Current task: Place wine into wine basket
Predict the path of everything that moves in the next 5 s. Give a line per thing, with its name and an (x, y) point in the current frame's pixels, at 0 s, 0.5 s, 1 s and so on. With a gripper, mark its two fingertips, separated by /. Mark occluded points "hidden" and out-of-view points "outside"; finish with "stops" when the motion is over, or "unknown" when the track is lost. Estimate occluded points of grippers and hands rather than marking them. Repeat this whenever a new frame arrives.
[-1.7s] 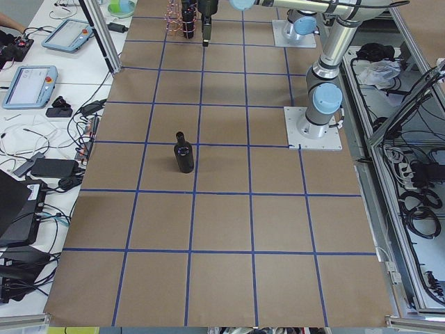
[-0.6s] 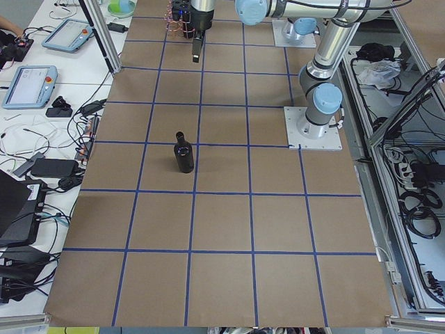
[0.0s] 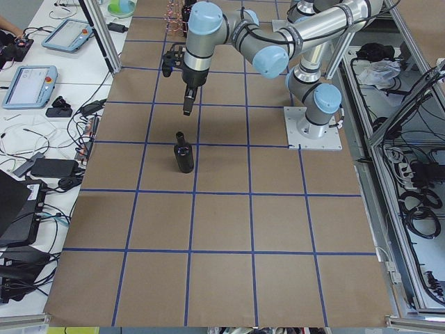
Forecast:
dark wine bottle: (184, 154) (184, 154) (184, 154) (184, 154) (184, 154) (184, 154) (184, 154) (183, 153) (183, 148) (182, 144) (193, 118)
robot's left gripper: (187, 115)/(190, 98) (180, 138)/(185, 121) (177, 143)/(182, 125) (176, 146)/(181, 128) (176, 145)/(180, 127) (177, 144)/(180, 129) (178, 144)/(181, 131) (179, 144)/(181, 133) (180, 143)/(181, 135) (178, 137)/(180, 130) (185, 99)/(186, 93)

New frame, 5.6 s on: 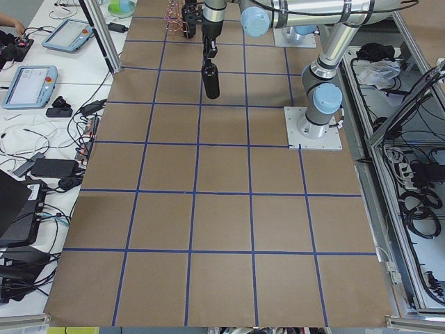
dark wine bottle: (210, 78) (223, 70) (231, 69) (234, 70) (234, 71) (233, 72) (234, 73) stops
robot's left gripper: (208, 62)/(206, 57) (224, 53)/(221, 48) (232, 53)/(228, 50) (236, 54)/(231, 51) (235, 55)/(230, 52) (234, 57)/(229, 54) (235, 57)/(230, 54) (236, 57)/(231, 54) (237, 57)/(229, 52) (231, 51)/(222, 44) (217, 58)/(213, 46)

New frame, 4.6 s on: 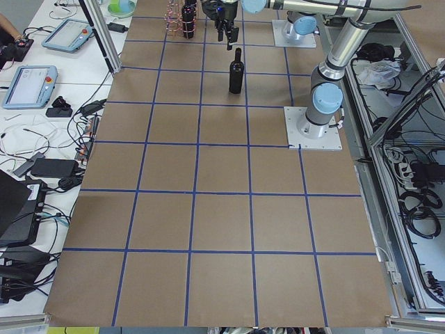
robot's left gripper: (228, 50)/(220, 42) (214, 64)/(212, 50) (214, 93)/(214, 77) (215, 94)/(215, 78) (215, 92)/(215, 76) stops
robot's right gripper: outside outside outside (220, 2)/outside (229, 24)/(231, 13) (234, 43)/(236, 32) (237, 55)/(238, 43) (236, 59)/(237, 48) (236, 62)/(238, 51) (236, 63)/(238, 53) (237, 63)/(239, 55)

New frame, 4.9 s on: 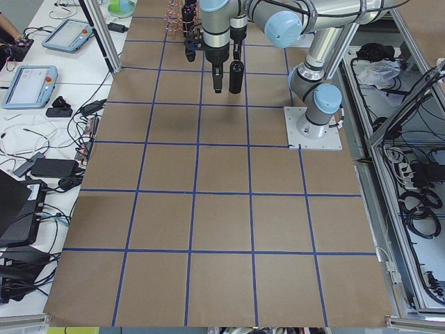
dark wine bottle: (236, 74) (236, 74) (236, 74) (233, 72) (225, 66) (218, 46) (210, 24) (200, 12) (192, 6) stops
robot's left gripper: (218, 92)/(218, 75) (218, 92)/(218, 75) (219, 92)/(219, 75) (219, 92)/(219, 75) (218, 88)/(218, 70) (217, 60)/(214, 45) (211, 47)/(209, 33) (204, 42)/(202, 28) stops
robot's right gripper: (237, 63)/(239, 54) (237, 63)/(239, 55) (238, 63)/(239, 58) (237, 62)/(238, 58) (226, 51)/(227, 48) (219, 30)/(219, 27) (215, 2)/outside outside outside outside outside

